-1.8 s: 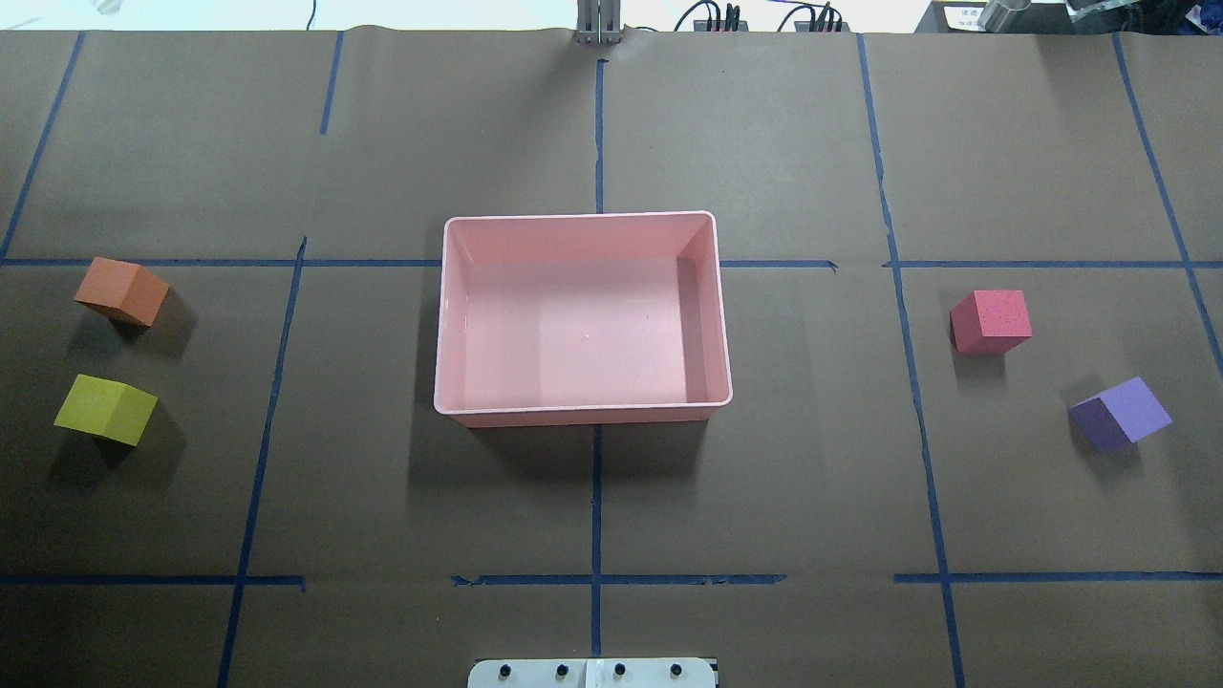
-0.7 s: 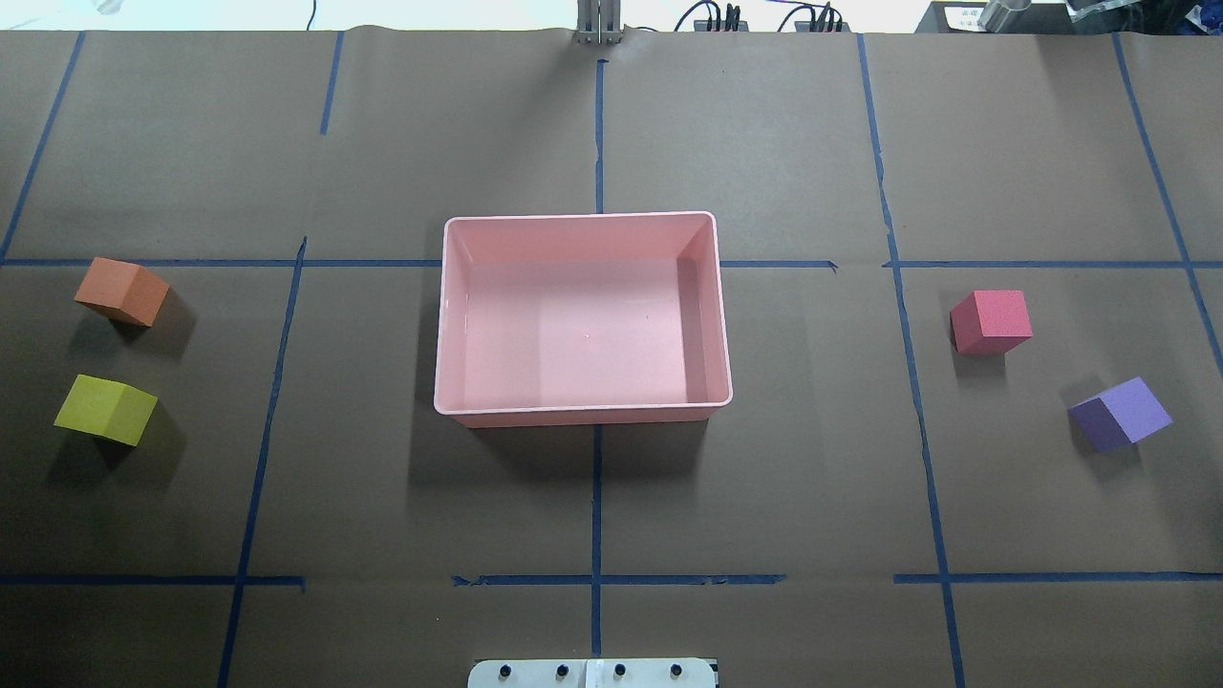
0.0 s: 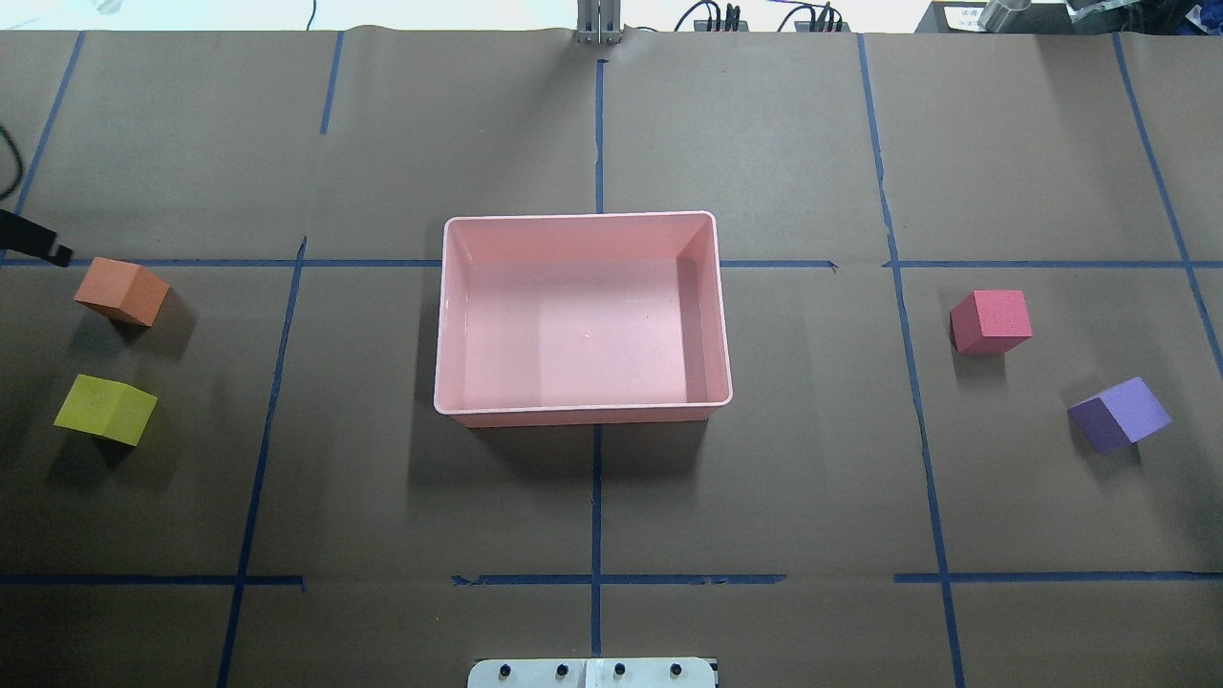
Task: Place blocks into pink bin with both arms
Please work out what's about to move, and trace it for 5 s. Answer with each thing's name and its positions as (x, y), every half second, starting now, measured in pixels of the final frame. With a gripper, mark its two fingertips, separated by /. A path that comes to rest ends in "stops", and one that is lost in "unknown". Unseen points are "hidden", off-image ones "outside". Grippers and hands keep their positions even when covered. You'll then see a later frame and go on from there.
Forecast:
orange block: (122, 290) (122, 290) (122, 290) (140, 277) (191, 235) (388, 199) (526, 281) (585, 328) (602, 342) stops
robot's left gripper: (8, 247)/(74, 258) (49, 260)/(114, 272) (71, 282)/(134, 294) (109, 286)/(152, 295) (189, 214)/(234, 219) (363, 205)/(411, 199) (476, 273)/(550, 263) (442, 291)/(522, 287) (419, 291)/(499, 293) stops
robot's right gripper: outside outside outside outside outside outside outside (1171, 231)/outside (1018, 255)/(1088, 252) (985, 285)/(1055, 281) (971, 317)/(1040, 311)

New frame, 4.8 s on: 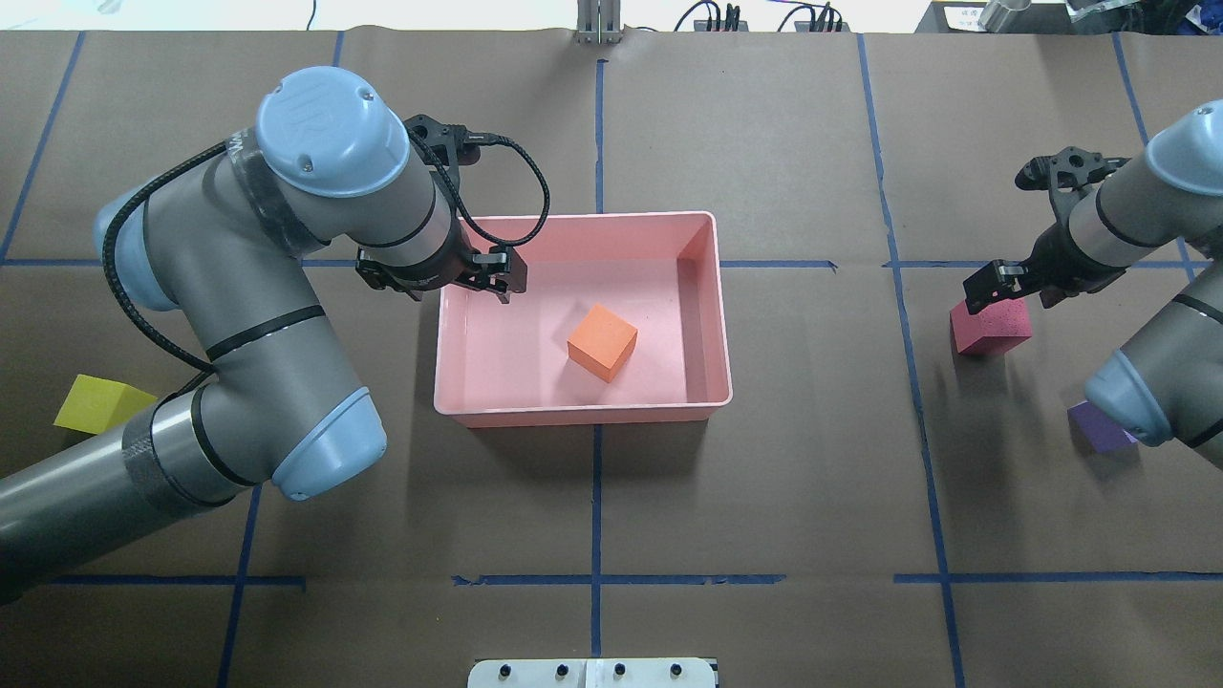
red block: (990, 321) (991, 324) (950, 298) (853, 271) (715, 273) (658, 279) stops
yellow block: (105, 409) (105, 409) (105, 409) (105, 409) (105, 409) (105, 409) (105, 409) (105, 409) (105, 409) (117, 409) (212, 373)
robot's left gripper: (422, 290)/(501, 293) (423, 289)/(503, 292) (413, 281)/(493, 285) (275, 234)/(353, 252) (171, 228)/(244, 256) (83, 276)/(154, 305) outside/(65, 361) (11, 349)/(82, 360) (61, 382)/(128, 392) (88, 403)/(152, 414) (143, 391)/(185, 397)
robot's right gripper: (973, 307)/(1042, 301) (969, 334)/(1037, 326) (943, 318)/(988, 312) (828, 265)/(879, 265) (670, 265)/(729, 273) (633, 257)/(715, 268) (707, 227)/(789, 229) (771, 225)/(853, 223) (781, 229)/(863, 226) (789, 234)/(870, 231) (805, 232)/(886, 227)

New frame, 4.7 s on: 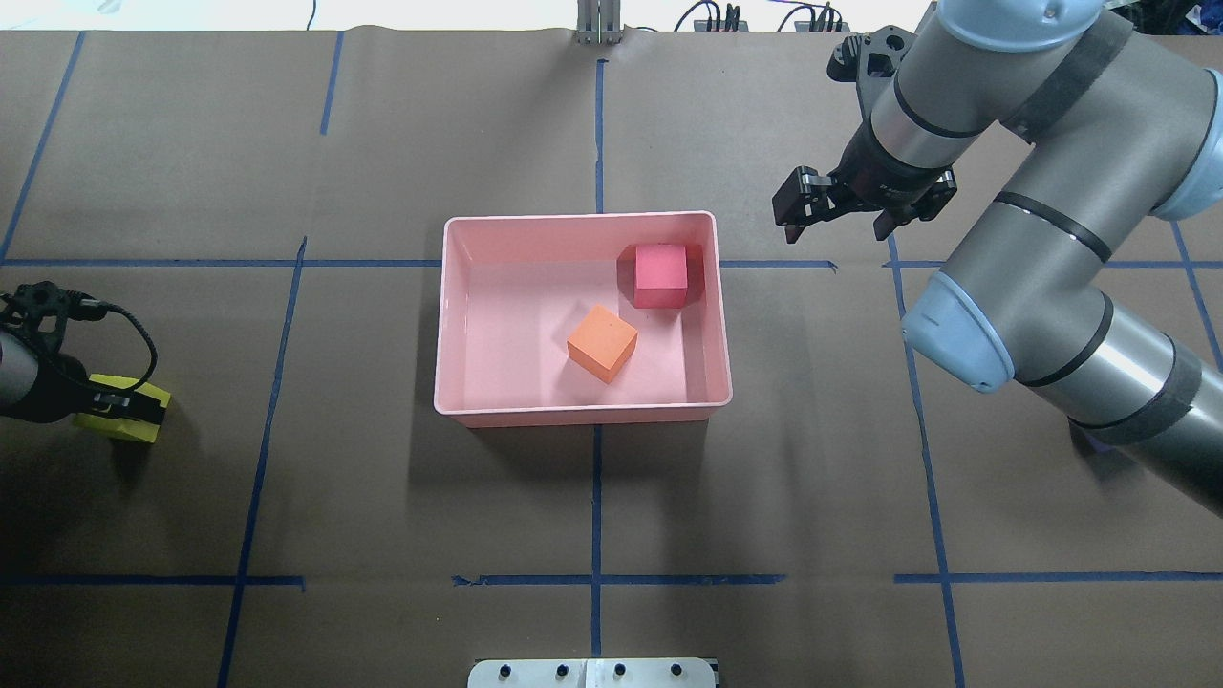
yellow block: (122, 409) (257, 356) (391, 302) (478, 325) (497, 364) stops
purple block: (1120, 415) (1120, 415) (1120, 415) (1120, 415) (1120, 415) (1120, 415) (1120, 415) (1120, 415) (1124, 415) (1092, 388) (1061, 361)
robot's left gripper: (106, 404)/(161, 413) (174, 365)/(219, 369) (362, 287)/(413, 288) (432, 276)/(511, 278) (426, 275)/(510, 279) (427, 277)/(510, 281) (416, 284)/(497, 289) (412, 286)/(492, 291) (377, 258)/(456, 266) (194, 159)/(272, 183) outside
robot's right gripper: (792, 234)/(873, 232) (825, 230)/(905, 223) (959, 240)/(1036, 225) (1074, 289)/(1149, 269) (1139, 355)/(1209, 333) (1128, 375)/(1192, 353) (1098, 389)/(1160, 368) (1096, 412)/(1157, 389) (1097, 420)/(1139, 403) (1073, 402)/(1113, 386) (975, 320)/(1020, 311)

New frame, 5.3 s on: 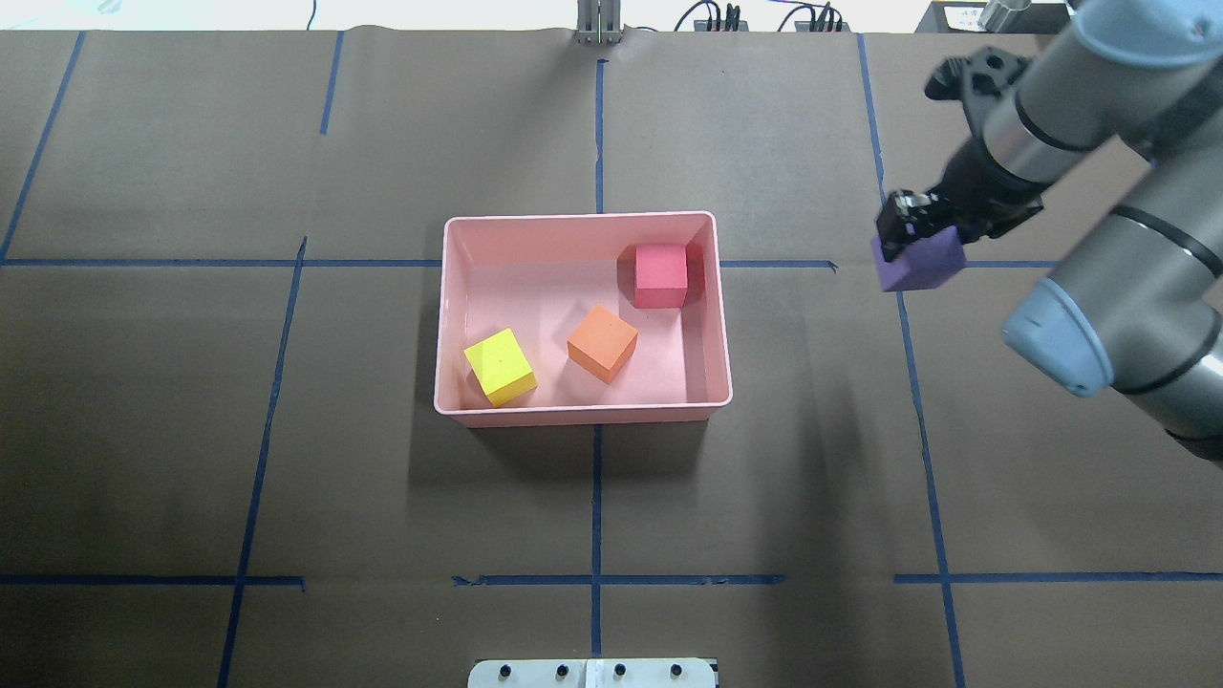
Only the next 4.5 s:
purple block: (919, 258) (852, 248) (694, 256) (686, 254) (679, 251) stops
robot's right gripper: (884, 256)/(934, 253) (743, 244)/(800, 248) (682, 236)/(770, 245) (710, 214)/(797, 223) (875, 160)/(960, 157) (1124, 164)/(1201, 145) outside outside stops

